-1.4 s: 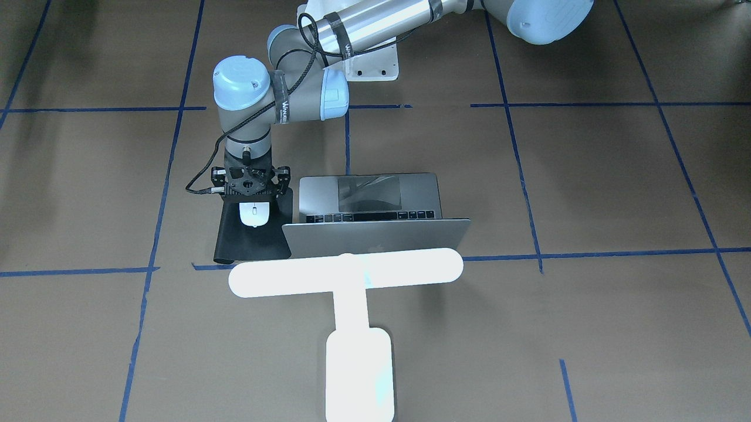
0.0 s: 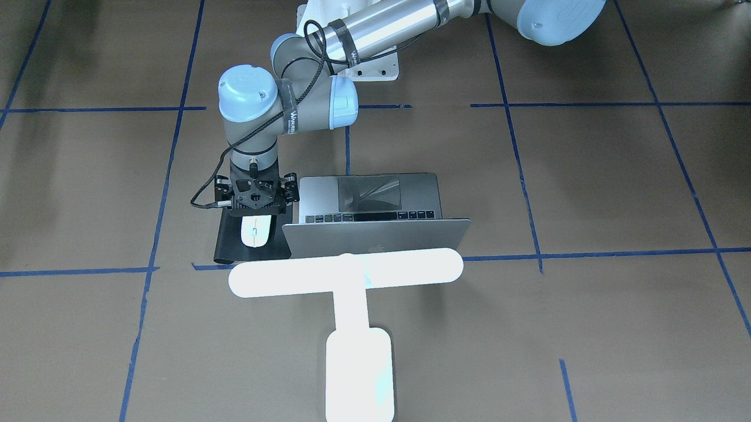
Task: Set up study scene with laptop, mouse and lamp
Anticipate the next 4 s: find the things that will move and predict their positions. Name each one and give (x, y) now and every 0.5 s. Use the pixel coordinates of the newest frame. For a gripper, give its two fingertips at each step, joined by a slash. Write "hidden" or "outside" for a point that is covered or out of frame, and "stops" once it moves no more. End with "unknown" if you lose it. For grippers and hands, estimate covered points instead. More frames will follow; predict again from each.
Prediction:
robot's left gripper: (282, 212)/(238, 214) (319, 186)/(276, 186) (379, 144)/(336, 142) (480, 132)/(435, 126) (618, 146)/(570, 139) outside/(707, 126) outside stops

